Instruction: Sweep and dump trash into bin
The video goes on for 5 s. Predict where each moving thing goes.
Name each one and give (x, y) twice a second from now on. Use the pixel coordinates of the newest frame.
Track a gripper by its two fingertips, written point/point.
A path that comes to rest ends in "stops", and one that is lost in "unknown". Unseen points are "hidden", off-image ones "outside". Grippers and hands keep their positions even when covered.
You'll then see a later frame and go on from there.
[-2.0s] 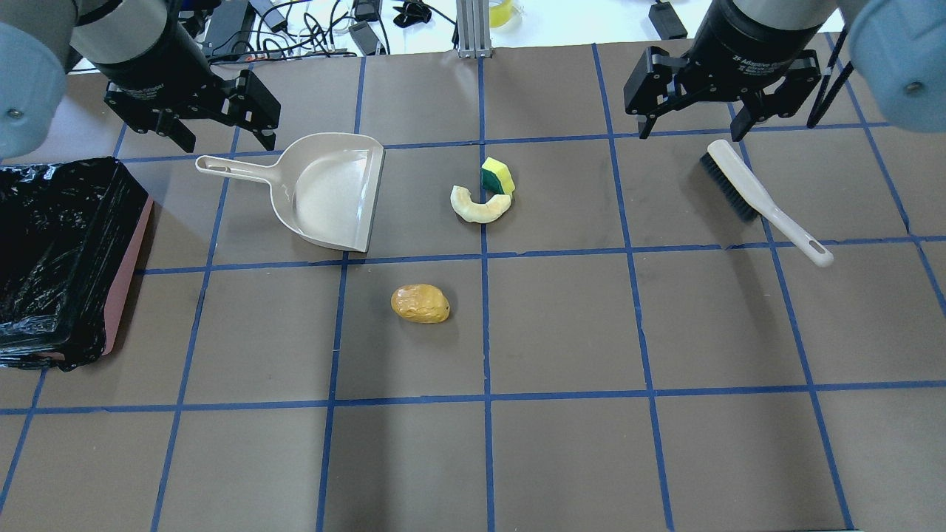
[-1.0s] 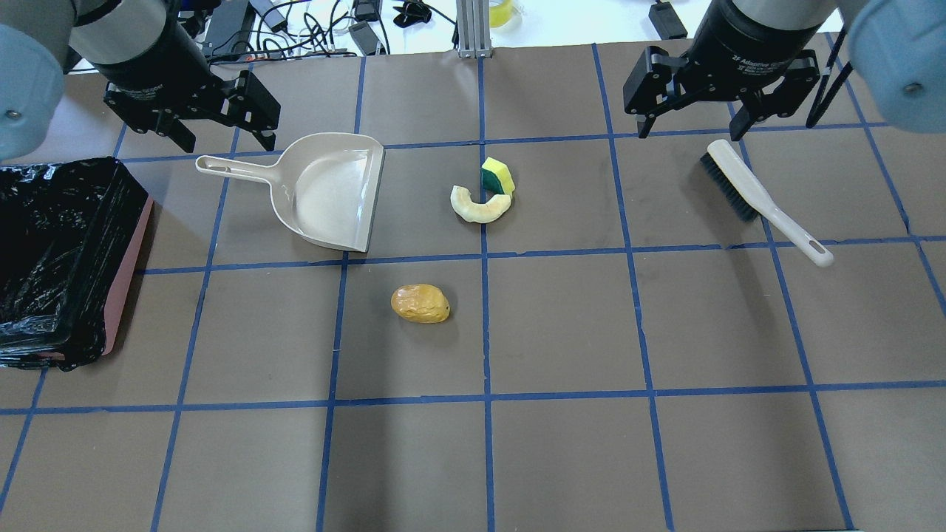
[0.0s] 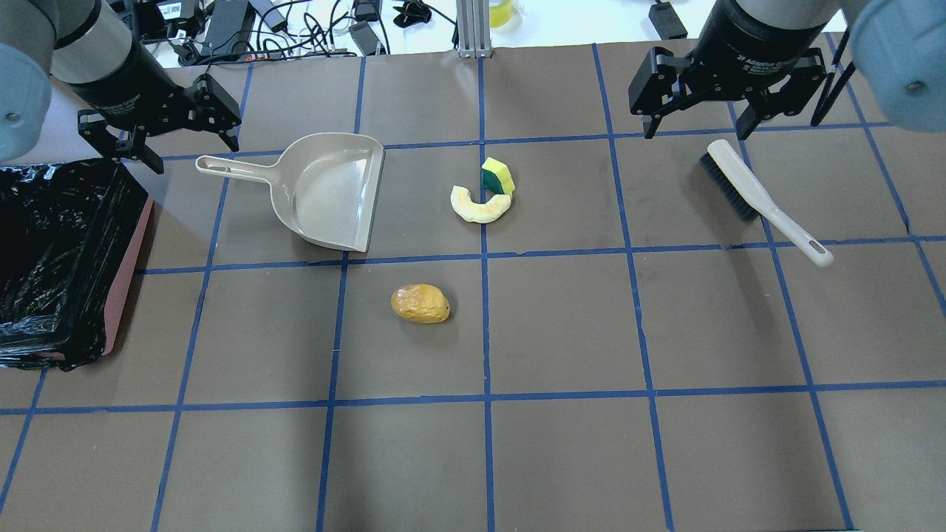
robot's left gripper: (166, 169)/(234, 149) (138, 159)/(206, 128) (114, 153)/(180, 115) (118, 156)/(175, 110) (116, 155)/(173, 108) (121, 153)/(173, 103) (166, 153)/(189, 99) (206, 160)/(218, 112) (230, 183)/(240, 141) (236, 190)/(246, 150) (240, 191)/(248, 162)
robot's right gripper: (651, 132)/(735, 133) (709, 137)/(785, 126) (788, 166)/(848, 145) (802, 209)/(849, 183) (808, 201)/(857, 175) (809, 150)/(868, 130) (790, 198)/(835, 174) (778, 239)/(815, 215) (790, 246)/(818, 227) (791, 249)/(816, 232) (792, 250)/(815, 234)

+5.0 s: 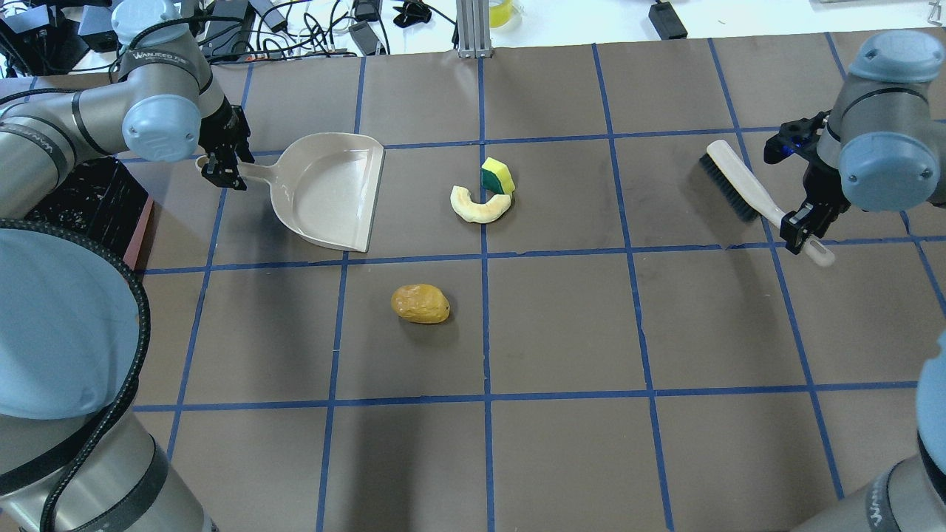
beige dustpan: (316, 188) (315, 181) (335, 177) (358, 173) (379, 171) (380, 184) stops
white hand brush with black bristles: (755, 195) (755, 195) (754, 191) (752, 187) (744, 184) (658, 193) (560, 208) (481, 217) (433, 203) (413, 188) (448, 170)
yellow and green sponge piece: (497, 176) (497, 176) (497, 176) (497, 176) (497, 176) (497, 176) (497, 176) hidden (381, 152) (378, 153) (392, 167)
pale curved bread piece: (479, 208) (479, 208) (479, 208) (479, 208) (479, 208) (479, 208) (476, 209) (457, 211) (404, 207) (380, 204) (381, 207)
robot's left gripper: (240, 191)/(248, 162) (241, 179)/(245, 164) (247, 162)/(252, 147) (286, 152)/(289, 137) (305, 163)/(308, 149) (305, 172)/(310, 157) stops
robot's right gripper: (792, 250)/(815, 235) (795, 251)/(814, 238) (796, 250)/(811, 241) (802, 242)/(815, 235) (776, 238)/(792, 232) (669, 250)/(686, 247) (552, 266)/(569, 267) (475, 274)/(490, 277) (422, 262)/(437, 262) (408, 245)/(423, 244) (448, 229)/(464, 227)

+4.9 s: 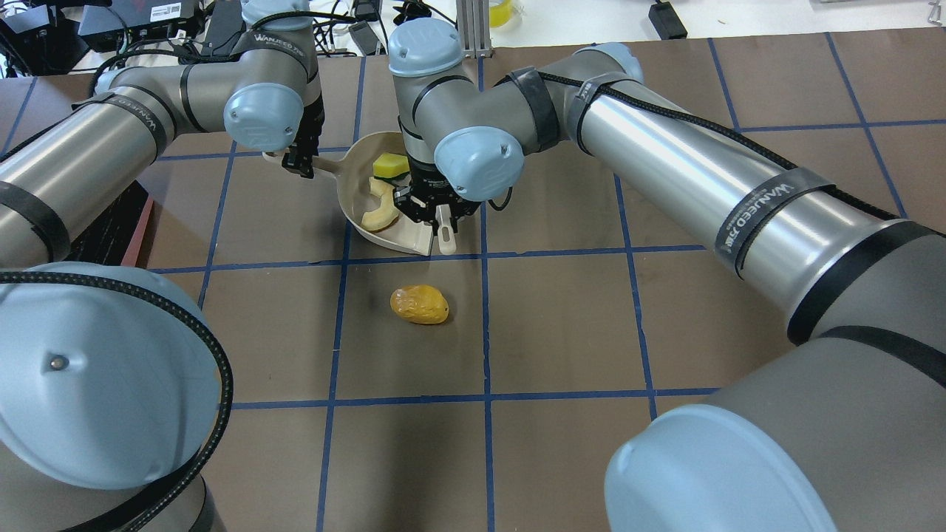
beige dustpan: (381, 188) (380, 188) (347, 204) (323, 231) (312, 263) (317, 279) (316, 287) (318, 284) (318, 276) (315, 261) (318, 259)
white hand brush with black bristles: (435, 171) (494, 164) (527, 214) (525, 285) (461, 335) (440, 342) (419, 339) (395, 317) (377, 298) (372, 284) (412, 257)
yellow and green sponge piece: (392, 167) (392, 166) (359, 180) (334, 206) (327, 235) (328, 251) (324, 259) (323, 258) (318, 249) (307, 233) (316, 232)
pale curved bread piece: (381, 207) (380, 207) (344, 223) (318, 250) (311, 281) (321, 298) (322, 308) (322, 305) (318, 296) (310, 281) (311, 278)
yellow-brown potato: (420, 304) (420, 304) (420, 304) (420, 304) (420, 304) hidden hidden hidden hidden (335, 262) (343, 262)
robot's left gripper: (307, 177)/(312, 163) (305, 177)/(310, 162) (266, 184)/(272, 169) (242, 218)/(250, 203) (232, 252)/(240, 236) (241, 285)/(245, 268) (234, 295)/(237, 277) (237, 294)/(239, 276) (242, 290)/(244, 272) (236, 268)/(238, 250) (235, 263)/(237, 245)
robot's right gripper: (436, 233)/(452, 230) (503, 227)/(521, 224) (539, 269)/(558, 267) (519, 354)/(539, 356) (446, 392)/(464, 397) (417, 401)/(434, 406) (403, 393)/(419, 398) (384, 371)/(401, 374) (366, 348)/(383, 346) (366, 338)/(382, 336) (403, 321)/(420, 319)

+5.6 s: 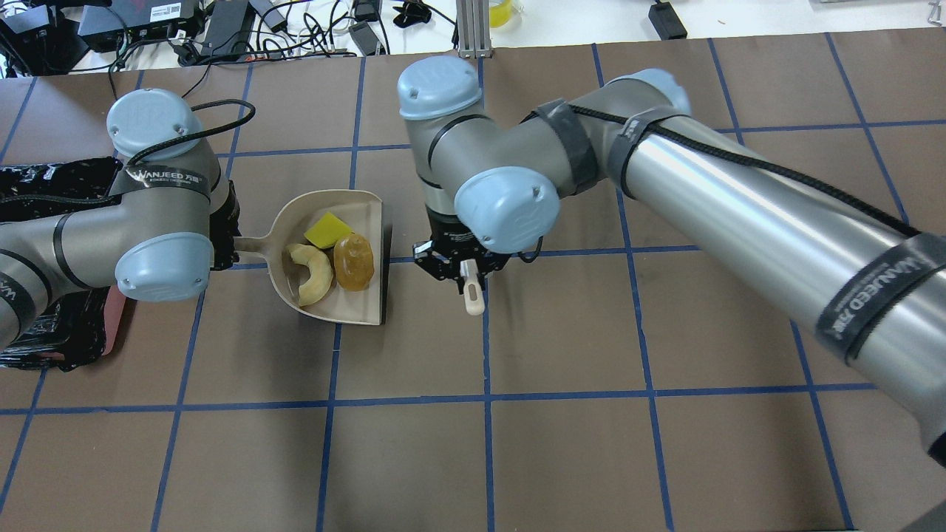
beige dustpan: (322, 256) (323, 239) (307, 191) (259, 133) (195, 123) (131, 121) (57, 154) (4, 186) (2, 188) (0, 182) (1, 163)
white hand brush with black bristles: (460, 226) (574, 175) (687, 150) (742, 159) (760, 167) stops
yellow and green sponge piece: (328, 231) (330, 215) (315, 166) (260, 112) (198, 102) (132, 101) (61, 133) (15, 158) (4, 162) stops
pale curved bread piece: (312, 275) (316, 260) (303, 214) (258, 165) (197, 155) (131, 155) (48, 192) (0, 225) hidden hidden hidden
yellow-brown potato: (353, 262) (356, 246) (341, 197) (286, 137) (226, 125) (157, 123) (78, 163) (23, 197) (4, 201) (0, 199) hidden
robot's left gripper: (234, 260)/(235, 242) (238, 251)/(239, 233) (216, 203)/(217, 184) (170, 171)/(168, 152) (104, 167)/(101, 148) (32, 168)/(31, 149) outside outside outside outside outside
robot's right gripper: (464, 290)/(481, 287) (577, 236)/(595, 235) (699, 205)/(717, 203) (764, 211)/(780, 209) (774, 221)/(790, 220) (773, 226)/(789, 226) (769, 217)/(796, 215) (762, 204)/(815, 201) (783, 161)/(845, 155) (823, 129)/(900, 119) (777, 129)/(863, 119)

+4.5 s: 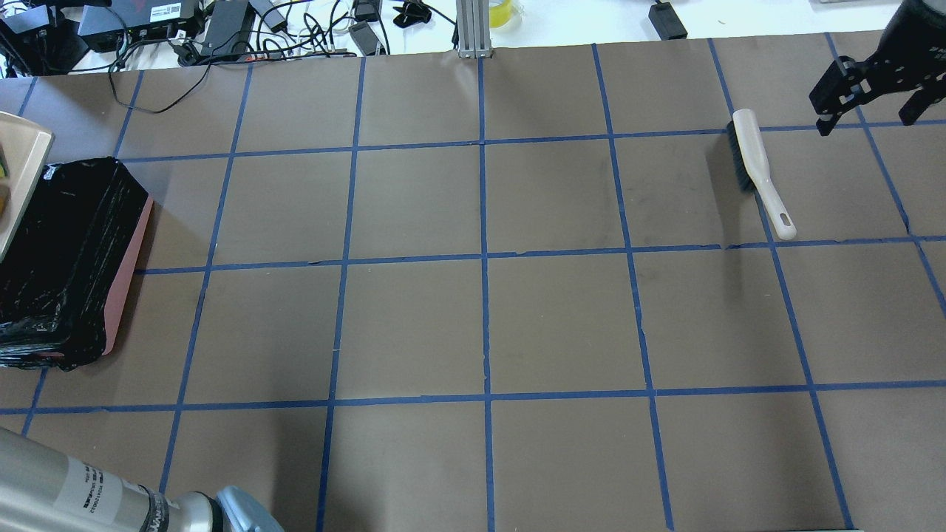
beige dustpan: (0, 183) (1, 164) (2, 147) (2, 137) (3, 126) (10, 109) (107, 97) (236, 95) (299, 138) (324, 159) (328, 166)
robot's left gripper: outside outside outside outside outside outside (3, 25)/(16, 5) (141, 75)/(147, 55) (218, 141)/(222, 124) (246, 164)/(249, 149) (257, 175)/(259, 160)
robot's right gripper: (823, 130)/(899, 121) (781, 129)/(867, 119) (717, 133)/(801, 129) (702, 129)/(784, 127) stops

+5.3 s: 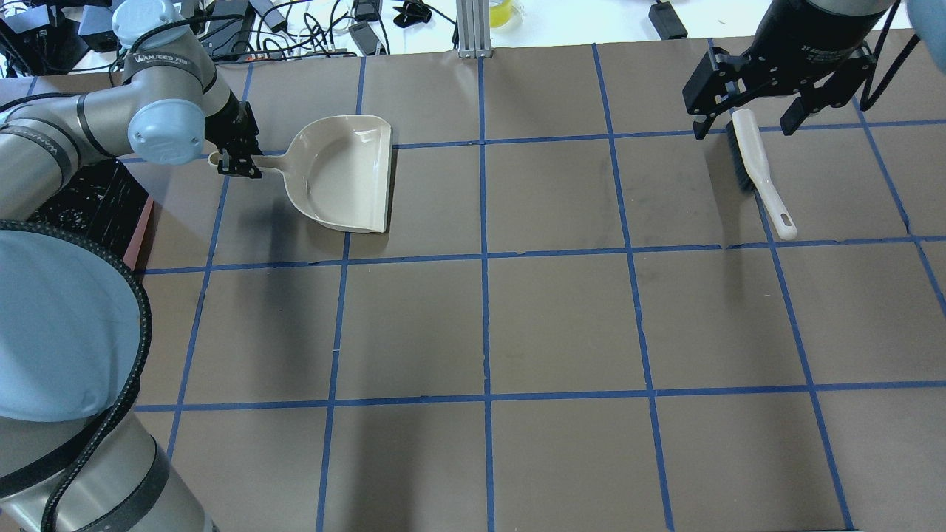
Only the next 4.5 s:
beige dustpan: (331, 171) (330, 176) (326, 184) stops
robot's left gripper: (257, 177)/(259, 163) (256, 180)/(259, 166) (250, 192)/(253, 177) (249, 193)/(253, 176) (239, 182)/(249, 148) (202, 131)/(227, 93) (168, 89)/(217, 54) (197, 101)/(264, 76) (241, 164)/(309, 149) (189, 176)/(262, 167)

